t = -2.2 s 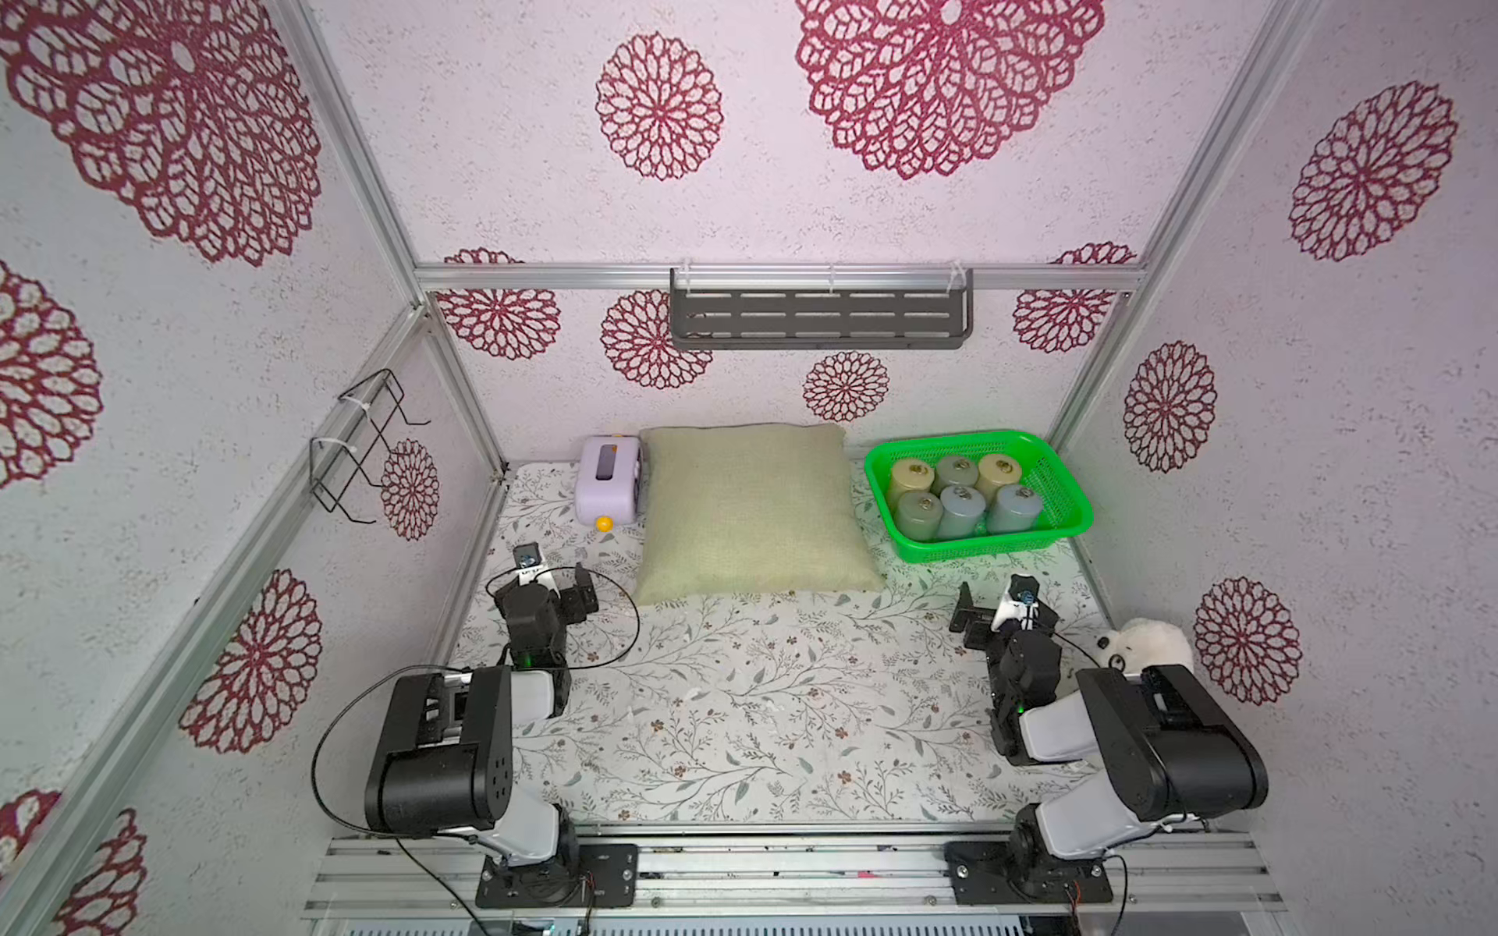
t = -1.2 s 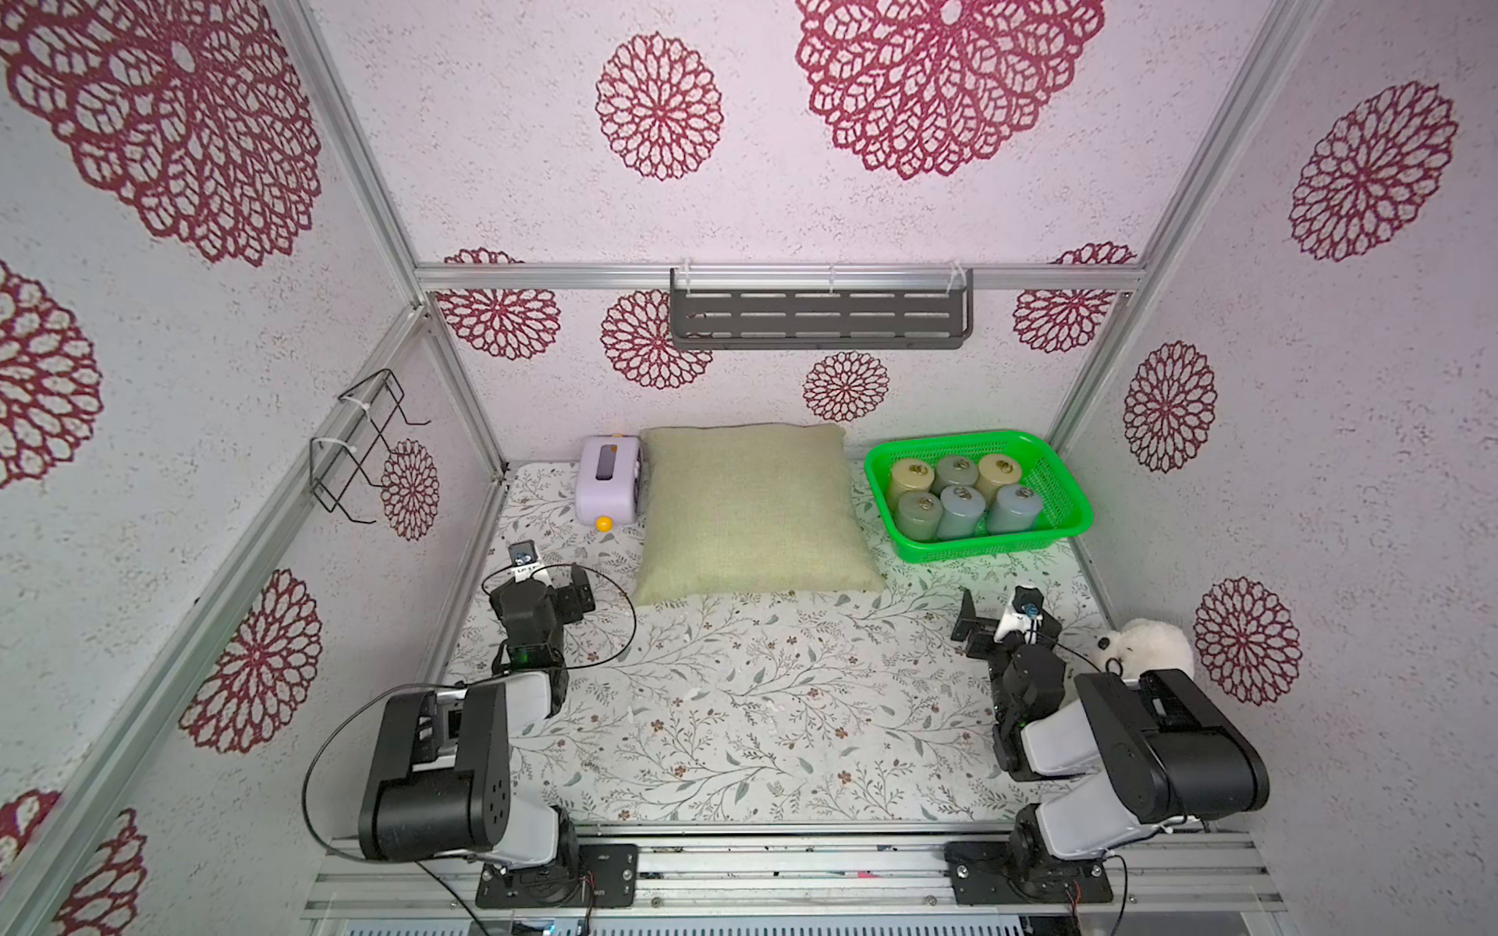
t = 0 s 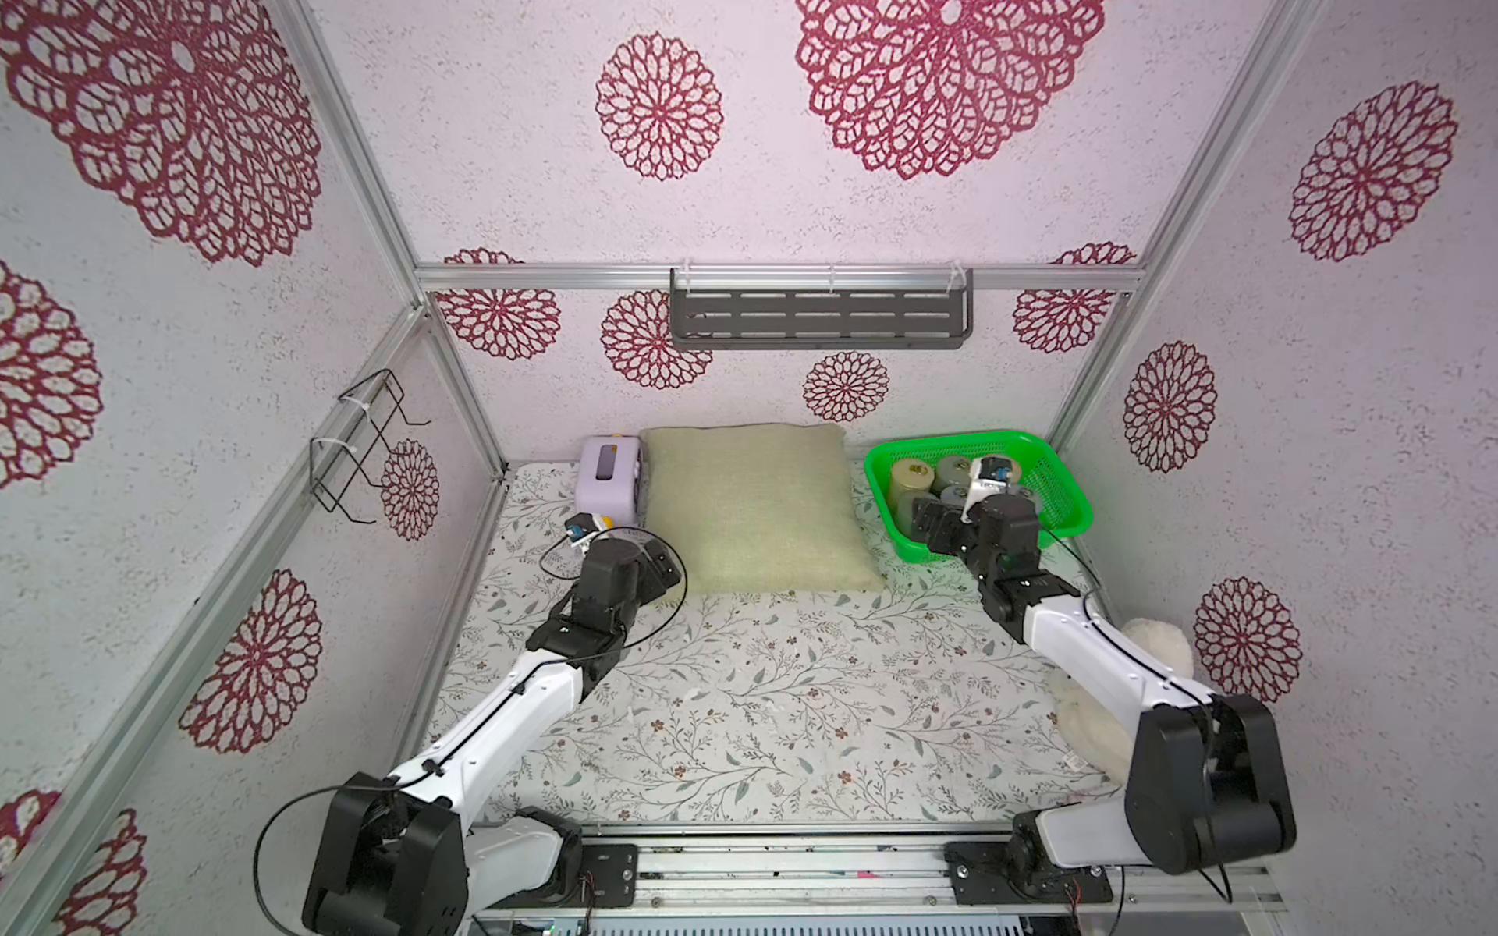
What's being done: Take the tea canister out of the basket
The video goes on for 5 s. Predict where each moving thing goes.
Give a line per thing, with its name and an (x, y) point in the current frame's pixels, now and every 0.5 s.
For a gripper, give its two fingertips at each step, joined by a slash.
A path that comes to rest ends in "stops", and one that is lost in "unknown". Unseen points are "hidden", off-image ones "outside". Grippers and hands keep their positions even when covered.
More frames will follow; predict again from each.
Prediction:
green plastic basket: (976, 494) (980, 502) (985, 513) (990, 524) (1011, 565) (1012, 594) (985, 606) (946, 611) (887, 627) stops
yellow tea canister: (910, 482) hidden hidden hidden (946, 566) (937, 576) (910, 591) (869, 602) (810, 608) stops
yellow tea canister: (997, 477) (1000, 484) (1003, 494) (1007, 503) (1028, 538) (1028, 565) (1003, 578) (966, 587) (913, 597) stops
gray-green tea canister: (955, 477) hidden hidden (964, 505) (984, 543) (984, 569) (957, 583) (918, 593) (864, 601) stops
gray-green tea canister: (918, 515) hidden hidden hidden hidden hidden hidden (882, 645) (819, 658) stops
blue-gray tea canister: (960, 510) hidden hidden (978, 541) (999, 584) (999, 614) (971, 628) (932, 638) (871, 651) stops
blue-gray tea canister: (1014, 508) (1018, 515) (1024, 526) (1030, 536) (1053, 576) (1055, 606) (1030, 621) (990, 631) (932, 643) stops
robot's left gripper: (612, 574)/(663, 546) (655, 587)/(711, 572) (661, 583)/(719, 569) (659, 579)/(718, 565) (659, 580)/(717, 566) (661, 579)/(719, 566) (662, 579)/(720, 566) (655, 577)/(713, 562) (641, 576)/(700, 558) (651, 578)/(710, 563) (680, 582)/(740, 577)
robot's right gripper: (914, 501)/(970, 511) (876, 507)/(908, 510) (874, 502)/(888, 502) (889, 545)/(901, 543) (908, 593)/(920, 591) (897, 623)/(909, 620) (873, 638)/(885, 635) (823, 647)/(835, 643) (737, 665)/(780, 648) (849, 594)/(910, 596) (955, 585)/(1013, 608)

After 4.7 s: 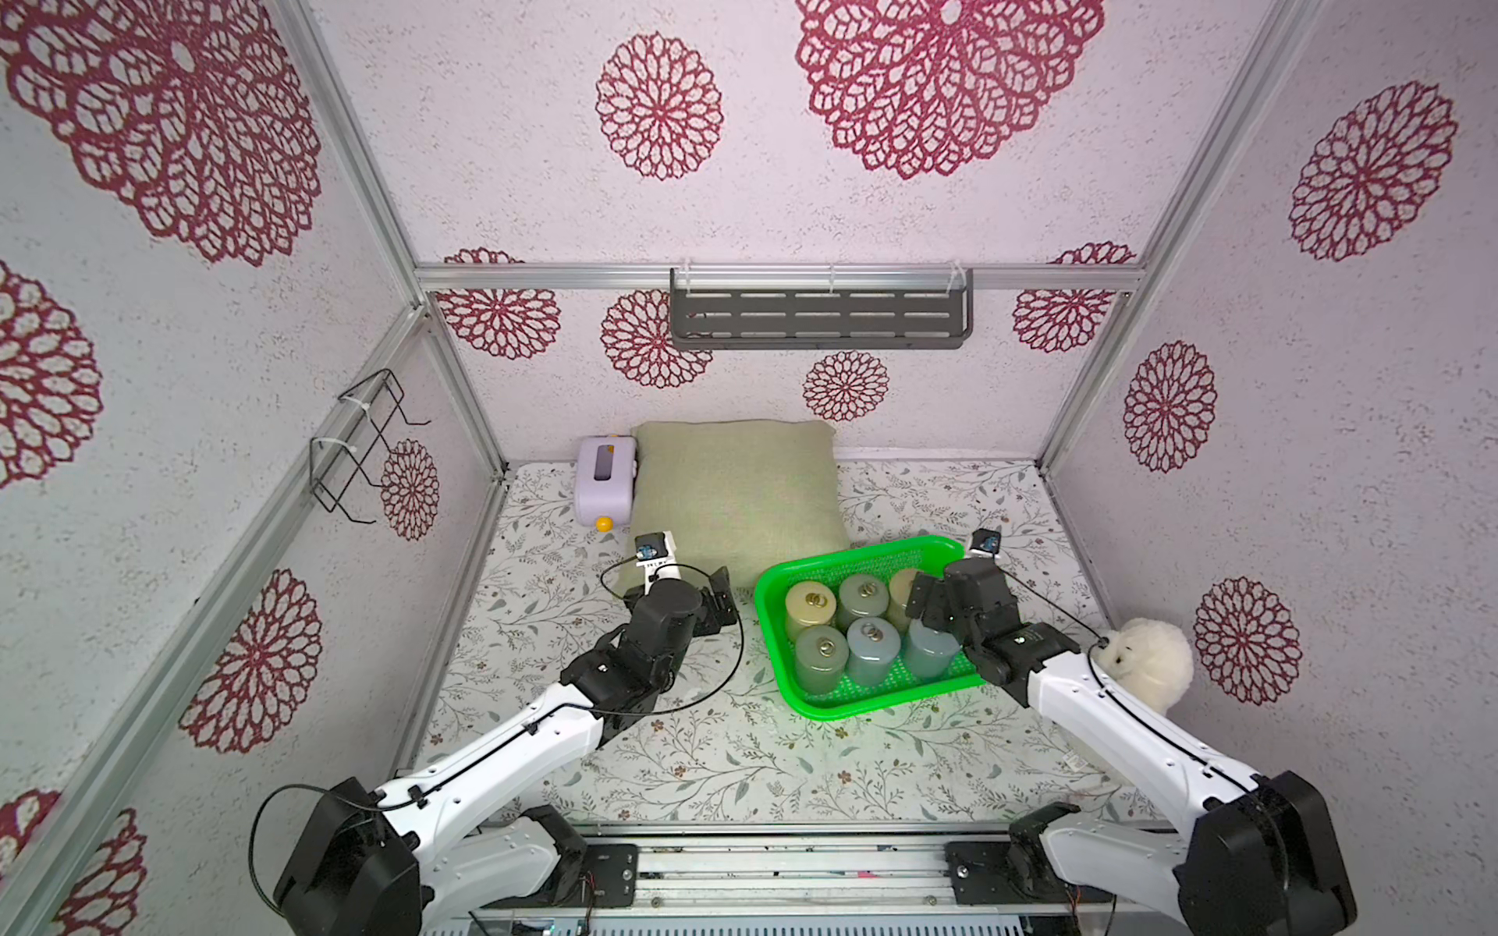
green plastic basket: (887, 627) (887, 627) (858, 632) (809, 641) (785, 645) stops
yellow tea canister: (810, 608) (810, 608) hidden hidden hidden (712, 622) stops
yellow tea canister: (913, 597) (913, 597) (886, 603) (841, 613) (819, 619) stops
gray-green tea canister: (864, 601) (864, 601) (836, 607) (790, 615) (768, 620) stops
gray-green tea canister: (819, 658) (819, 658) (788, 661) (735, 668) (712, 671) stops
blue-gray tea canister: (871, 651) (871, 651) (841, 656) (791, 665) (766, 669) stops
blue-gray tea canister: (932, 643) (932, 643) (902, 651) (853, 664) (829, 671) stops
robot's left gripper: (665, 582)/(725, 572) (680, 581)/(741, 577) (681, 582)/(742, 578) (678, 581)/(739, 577) (674, 578)/(736, 573) (660, 584)/(724, 573) (647, 618)/(710, 605) (668, 617)/(730, 613) (681, 623)/(739, 622) stops
robot's right gripper: (920, 583)/(981, 599) (956, 584)/(1012, 606) (924, 590)/(973, 604) (877, 604)/(922, 618) (849, 622)/(898, 633) (839, 601)/(895, 600) (833, 615)/(883, 603) (840, 618)/(890, 607) (843, 615)/(895, 605) (843, 619)/(894, 609) (827, 635)/(870, 618)

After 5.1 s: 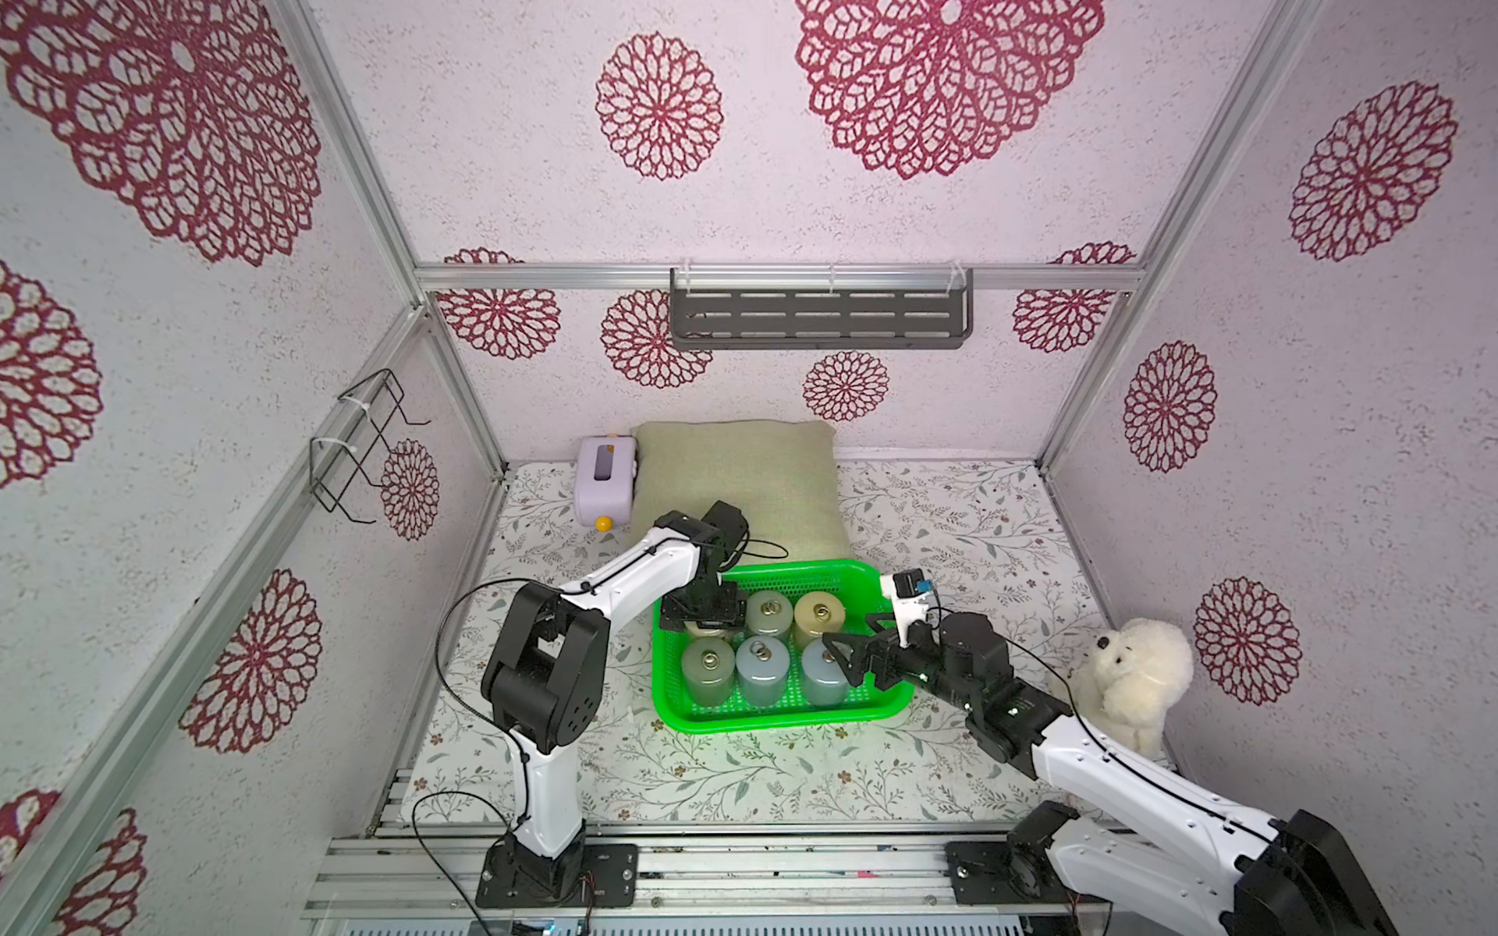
yellow tea canister: (712, 620) (697, 606) hidden (602, 620) (610, 626) (616, 629) (616, 629) hidden (611, 620) stops
robot's left gripper: (683, 629)/(733, 629) (669, 604)/(722, 604) (610, 591)/(668, 581) (570, 633)/(624, 613) (598, 637)/(647, 619) (591, 640)/(647, 620) (585, 621)/(642, 596) (663, 612)/(717, 596) (682, 621)/(737, 612) (692, 617)/(746, 615) (697, 612)/(749, 613)
robot's right gripper: (823, 638)/(865, 619) (804, 655)/(839, 626) (787, 680)/(818, 642) (778, 688)/(813, 649) (781, 682)/(818, 644) (783, 677)/(822, 641) (792, 662)/(838, 632) (789, 616)/(843, 595) (804, 621)/(859, 603) (799, 628)/(852, 609) (793, 630)/(842, 613)

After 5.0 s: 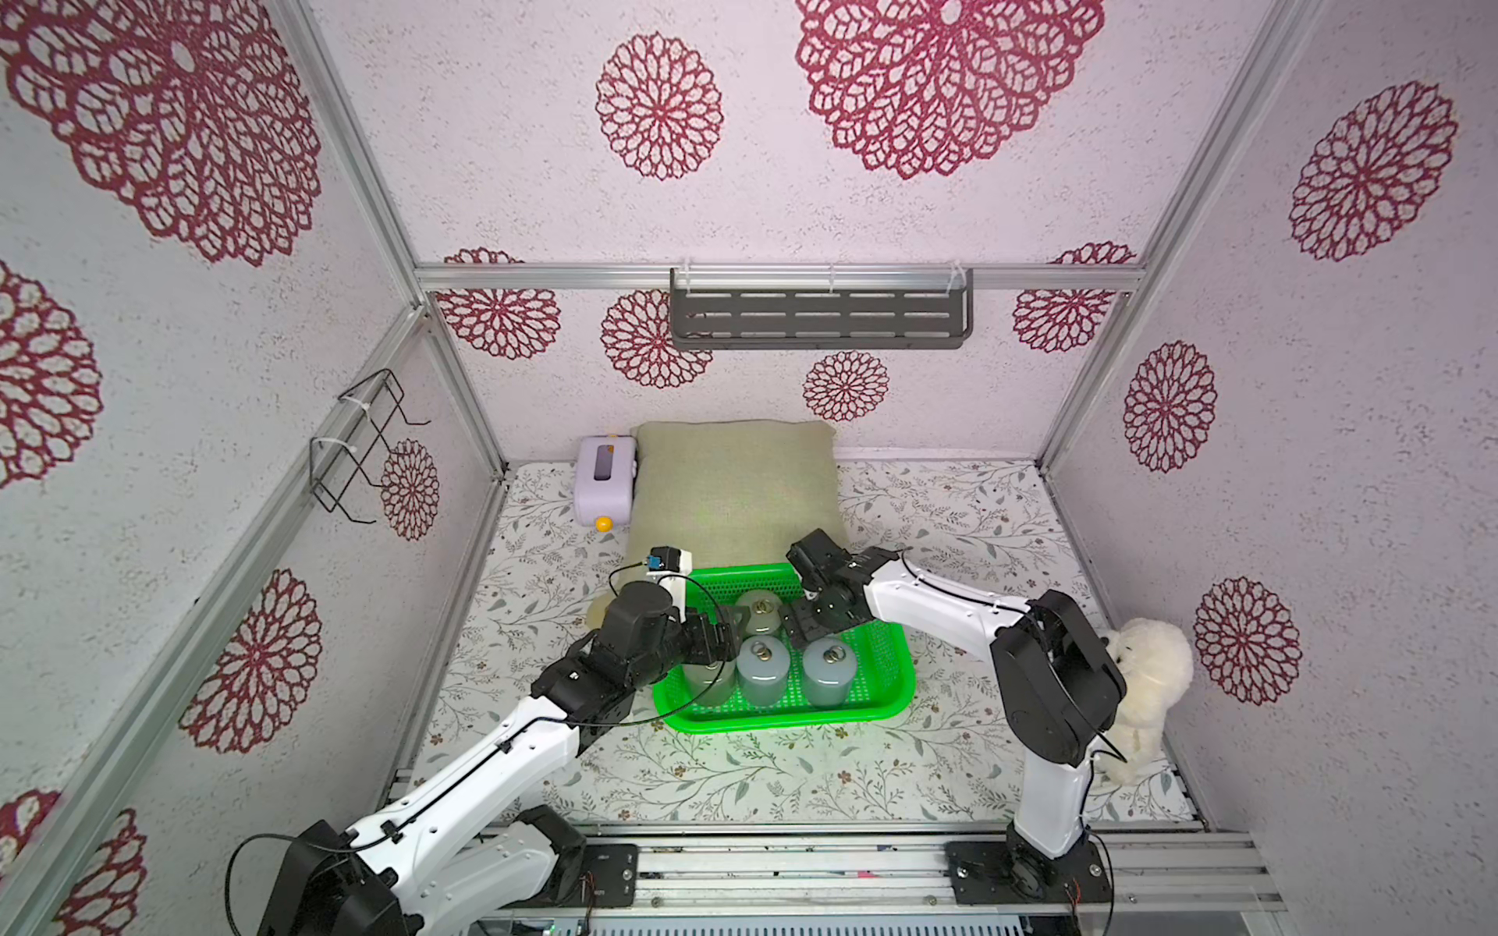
yellow tea canister: hidden hidden (843, 608) (916, 580) (940, 606) (932, 613) (932, 613) (932, 613) hidden hidden (934, 604)
robot's left gripper: (697, 612)/(749, 613) (698, 613)/(750, 614) (700, 615)/(752, 617) (706, 617)/(758, 621) (716, 622)/(767, 629) (715, 622)/(767, 630) (711, 621)/(764, 628) (690, 615)/(747, 619) (678, 613)/(738, 613) (686, 647)/(745, 647) (684, 656)/(741, 657)
robot's right gripper: (793, 630)/(842, 613) (796, 628)/(839, 613) (812, 611)/(858, 596) (896, 557)/(948, 557) (922, 598)/(972, 605) (912, 606)/(959, 614) (908, 600)/(963, 610) (915, 560)/(973, 573) (851, 601)/(909, 596) (819, 661)/(874, 641) (808, 697)/(861, 671)

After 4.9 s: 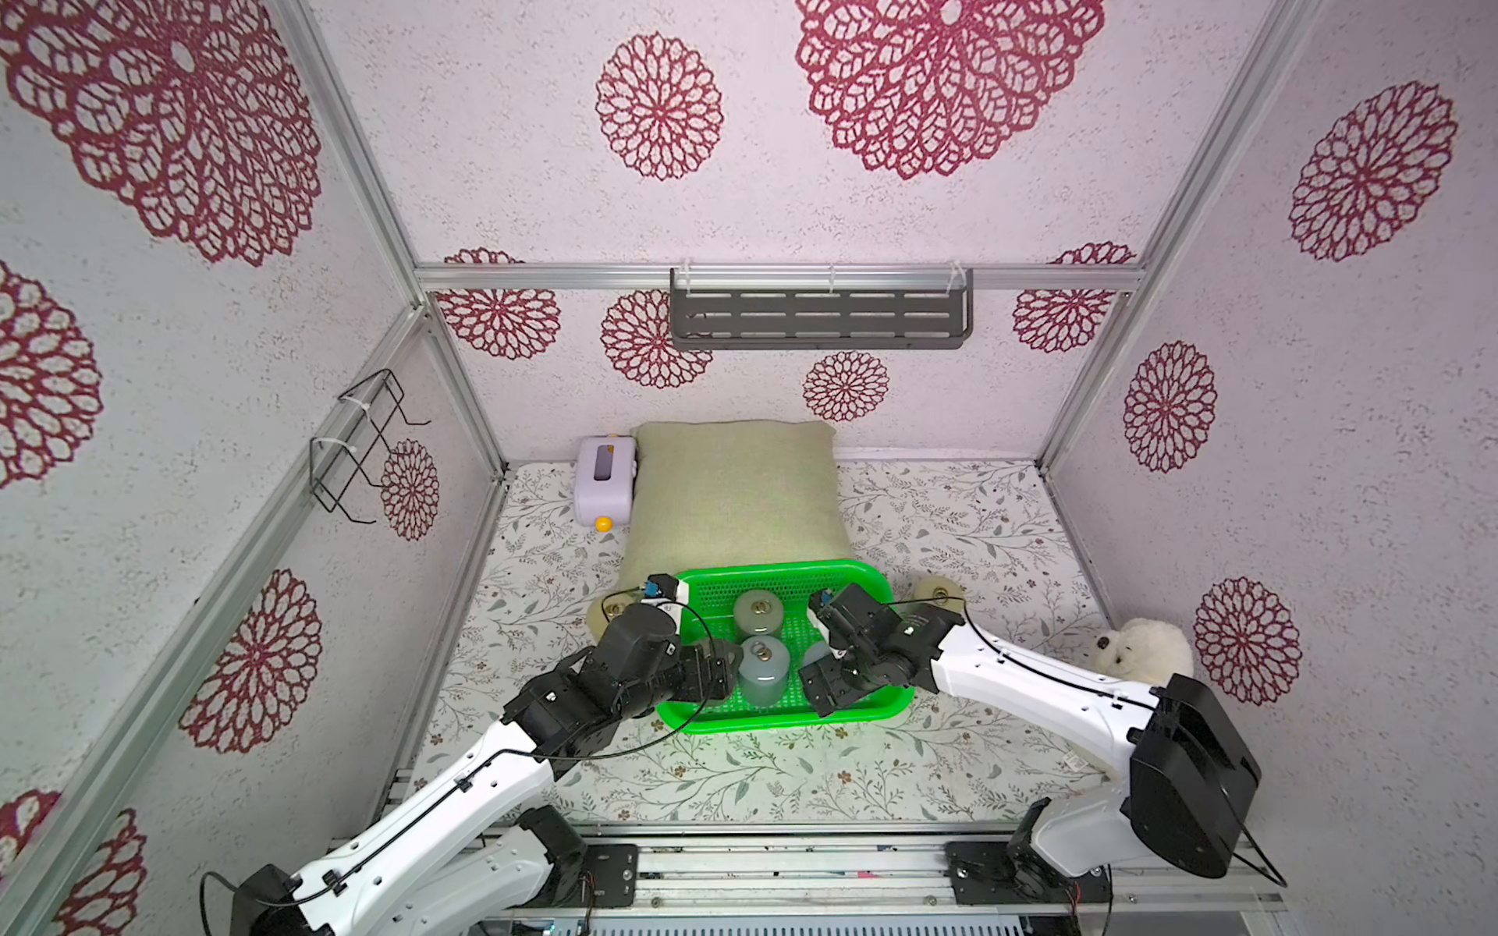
blue-gray tea canister: (826, 672) (826, 672) (826, 672) (828, 668) (845, 640) (899, 603) (936, 650) (949, 676) stops
robot's left gripper: (685, 653)/(742, 654) (685, 657)/(742, 658) (684, 658)/(740, 659) (688, 658)/(744, 661) (701, 657)/(754, 661) (710, 648)/(761, 654) (718, 644)/(768, 651) (717, 646)/(768, 654) (717, 646)/(768, 654) (717, 649)/(768, 657) (715, 628)/(771, 630)
robot's right gripper: (808, 693)/(861, 667) (803, 693)/(857, 668) (803, 691)/(849, 669) (806, 690)/(851, 669) (811, 661)/(858, 642) (883, 594)/(938, 589) (931, 640)/(987, 644) (930, 677)/(983, 686) (926, 673)/(978, 682) (922, 662)/(983, 674) (921, 619)/(978, 633)

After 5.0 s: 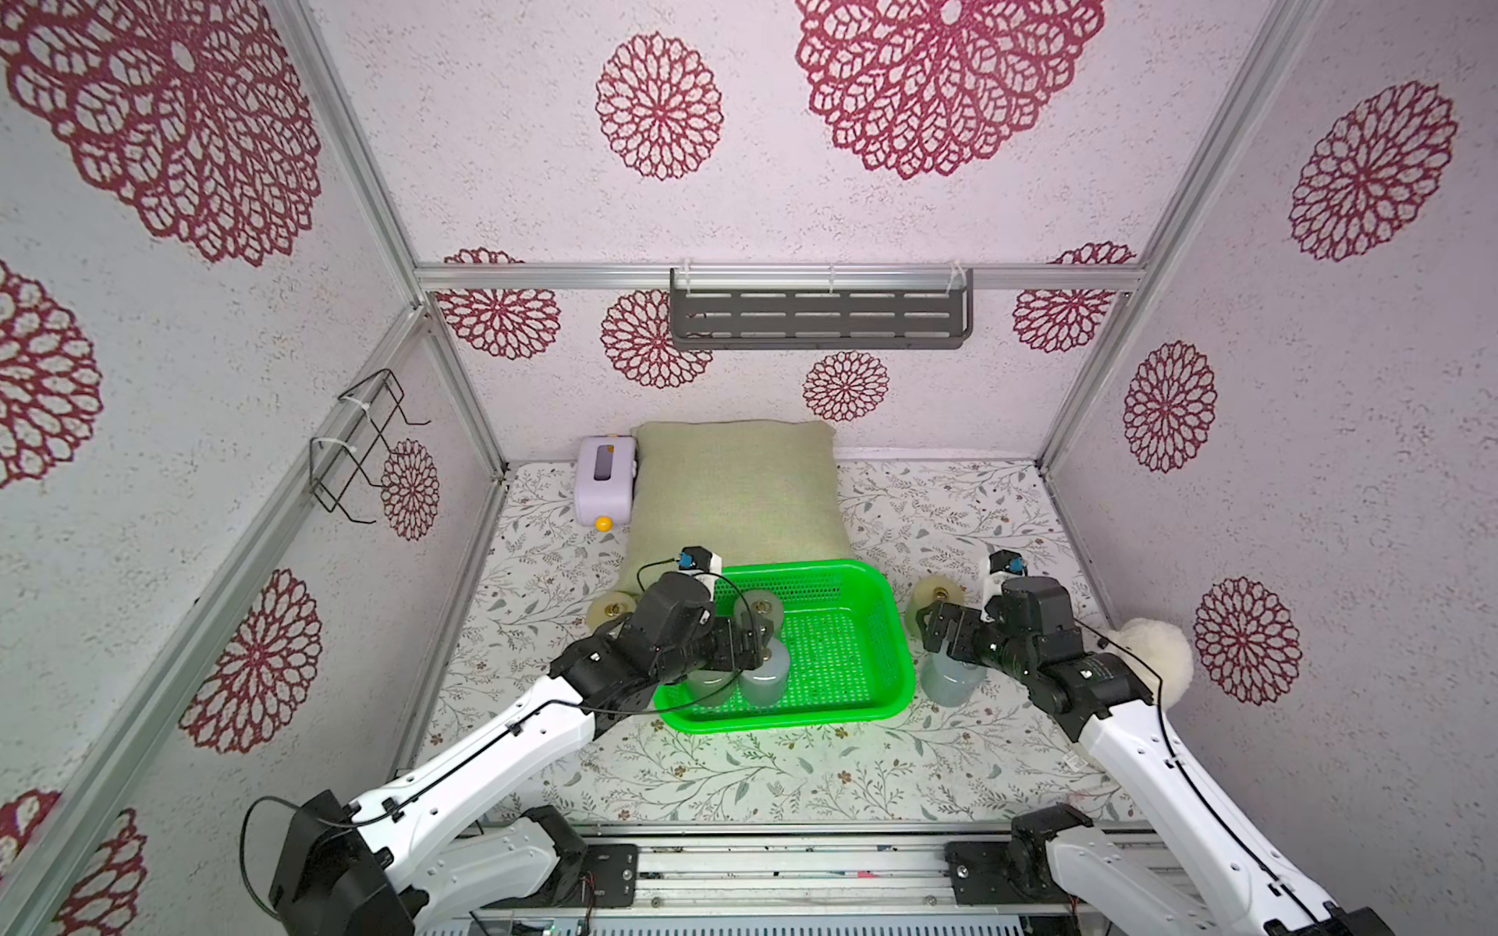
gray-green tea canister: (758, 618) (758, 618) (758, 618) (758, 618) (758, 618) (758, 617) (758, 615) (744, 585) (672, 608) (608, 667) (620, 681)
robot's left gripper: (715, 626)/(772, 627) (715, 605)/(777, 605) (714, 612)/(774, 615) (725, 616)/(782, 619) (729, 624)/(785, 628) (732, 625)/(782, 629) (732, 622)/(782, 626) (716, 580)/(771, 582) (635, 612)/(694, 606) (576, 678)/(634, 658) (592, 693)/(646, 671)
robot's right gripper: (919, 615)/(975, 629) (874, 608)/(916, 608) (869, 620)/(905, 613) (863, 625)/(894, 617) (862, 625)/(893, 618) (861, 626)/(892, 619) (857, 627)/(887, 619) (829, 652)/(857, 636) (812, 668)/(839, 647) (803, 673)/(830, 651) (801, 676)/(829, 653)

